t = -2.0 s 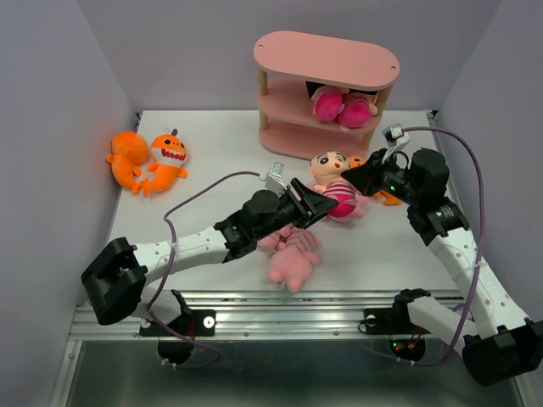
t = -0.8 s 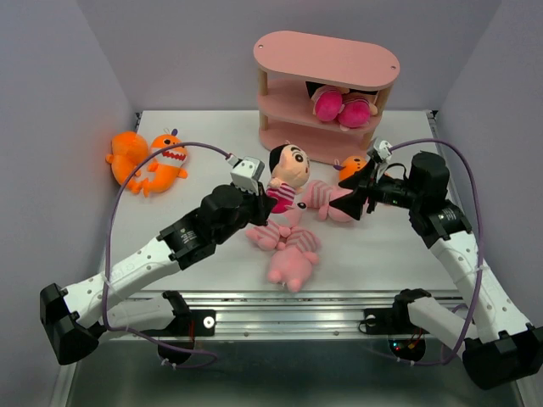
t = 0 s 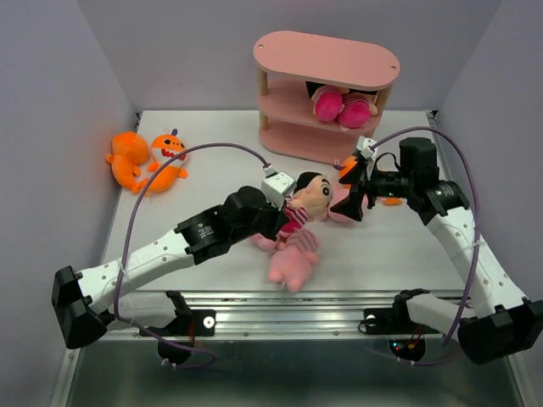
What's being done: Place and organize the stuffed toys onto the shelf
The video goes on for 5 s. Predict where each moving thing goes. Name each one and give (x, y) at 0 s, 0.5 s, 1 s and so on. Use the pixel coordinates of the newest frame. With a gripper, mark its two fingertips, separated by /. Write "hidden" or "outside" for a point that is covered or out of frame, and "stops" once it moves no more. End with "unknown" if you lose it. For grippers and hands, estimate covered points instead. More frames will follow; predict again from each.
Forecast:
black-haired doll in pink stripes: (305, 202) (284, 138) (283, 113) (283, 101) (284, 97) stops
robot's left gripper: (286, 217)/(286, 217) (272, 160)/(272, 160) (274, 133)/(274, 133) (273, 117)/(273, 117) (276, 112)/(276, 112) (276, 108)/(278, 108) (275, 103)/(284, 103) (279, 105)/(291, 105) (279, 102)/(291, 103) (274, 101)/(295, 103) (280, 102)/(284, 102)
robot's right gripper: (330, 207)/(339, 181) (340, 211)/(355, 190) (343, 222)/(358, 202) stops

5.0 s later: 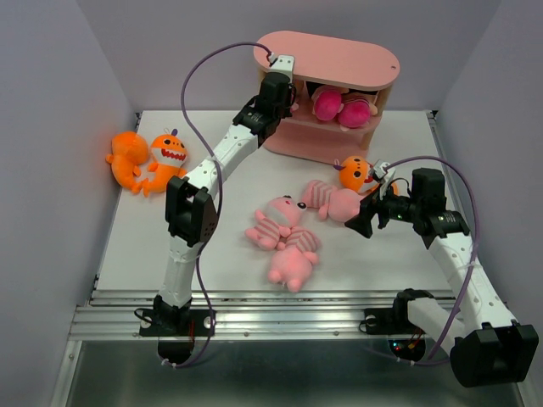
robot's left gripper: (280, 102)/(284, 102) (278, 105)/(280, 106) (271, 101)/(275, 103) (275, 103)/(285, 108) (278, 104)/(289, 111) (279, 104)/(295, 114) (278, 105)/(299, 118) (276, 100)/(298, 112) (282, 98)/(306, 110) (255, 103)/(287, 115) (210, 181)/(241, 192)
robot's right gripper: (344, 222)/(359, 202) (345, 222)/(360, 202) (345, 222)/(360, 202) (345, 222)/(361, 202) (345, 222)/(361, 202) (345, 222)/(361, 202) (345, 221)/(361, 202) (345, 221)/(361, 201) (345, 221)/(361, 201) (345, 223)/(360, 201) (350, 212)/(367, 192)

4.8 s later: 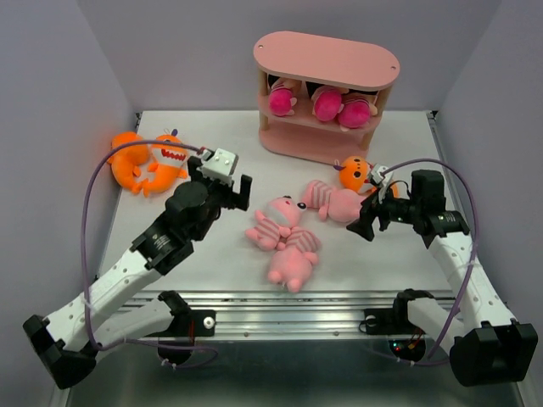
robot's left gripper: (218, 167)/(250, 179) (212, 183)/(243, 194) stops
robot's right gripper: (346, 225)/(360, 203) (356, 194)/(375, 179) (357, 161)/(371, 150) (346, 124)/(350, 122) (343, 110)/(347, 109) (334, 112)/(337, 111) (330, 109)/(333, 108) (324, 111)/(328, 109) (329, 107)/(334, 104) (375, 114)/(386, 106) (364, 191)/(384, 179)

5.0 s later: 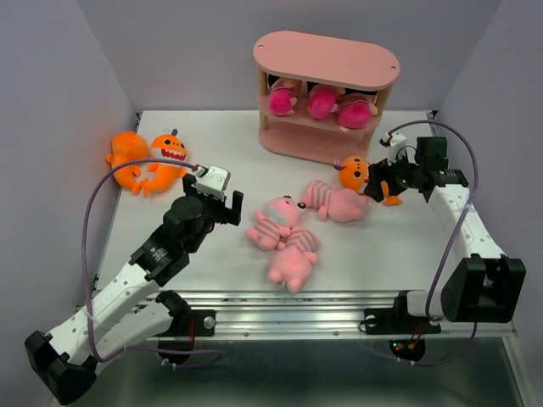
orange shark plush: (368, 180) (368, 180) (369, 180) (373, 175) (357, 175) (350, 174) (351, 175) (349, 179) (312, 176) (310, 202) (322, 205)
robot's left gripper: (211, 184)/(241, 196) (211, 185)/(242, 196) (213, 185)/(243, 197) (219, 185)/(248, 199) (252, 187)/(275, 204) (315, 211)/(334, 224) (335, 200)/(351, 208) (338, 205)/(338, 205) (301, 202)/(301, 202) (292, 223)/(292, 223) (314, 228)/(314, 228)
robot's right gripper: (364, 191)/(384, 179) (364, 195)/(381, 177) (361, 185)/(375, 169) (373, 173)/(373, 173) (364, 175)/(364, 175) (356, 165)/(356, 165) (359, 170)/(359, 170) (359, 179)/(359, 180) (354, 195)/(362, 179) (355, 187)/(364, 167) (338, 195)/(350, 180)

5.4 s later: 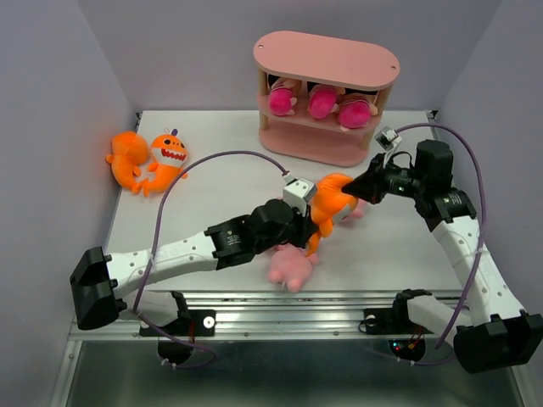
orange shark plush: (331, 207) (328, 203) (326, 203) (317, 194) (279, 141) (265, 70) (277, 24) (277, 31) (277, 32) (278, 36) (287, 39)
robot's left gripper: (316, 225)/(318, 227) (291, 220)/(307, 229) (299, 229)/(308, 239) (310, 234)/(310, 234) (275, 177)/(275, 177) (264, 104)/(264, 104) (268, 49)/(268, 49) (274, 60)/(274, 60) (274, 61)/(275, 61) (270, 63)/(272, 64) (265, 62)/(275, 65)
robot's right gripper: (342, 187)/(342, 187) (341, 181)/(342, 181) (341, 175)/(341, 175) (341, 174)/(341, 173) (342, 171)/(356, 150) (340, 214)/(355, 193) stops

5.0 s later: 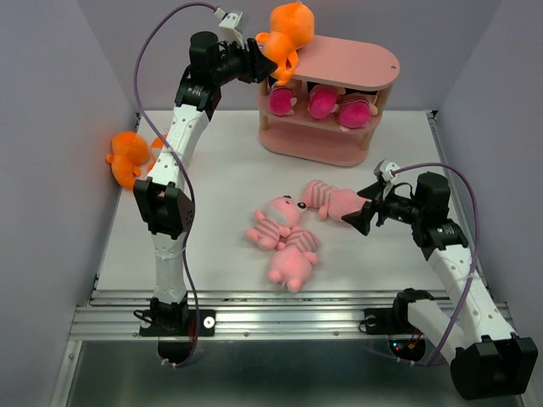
orange shark plush: (165, 162) (165, 162) (165, 162) (165, 162) (165, 162) (165, 162) (168, 163) (184, 163) (243, 191) (292, 223) (326, 248)
robot's left gripper: (264, 62)/(275, 65) (262, 57)/(279, 60) (258, 34)/(277, 39) (206, 71)/(232, 70) (142, 161)/(162, 148) (142, 168)/(162, 157) (158, 172)/(173, 166) (178, 166)/(178, 166) (234, 185)/(234, 185) (290, 242)/(290, 242) (318, 246)/(318, 246)
robot's right gripper: (341, 216)/(356, 193) (341, 216)/(356, 193) (341, 216)/(356, 193) (341, 218)/(356, 195) (341, 220)/(355, 197) (341, 220)/(355, 197) (340, 220)/(354, 197) (341, 220)/(354, 197) (344, 240)/(350, 210) (350, 242)/(344, 208) (345, 252)/(339, 230)

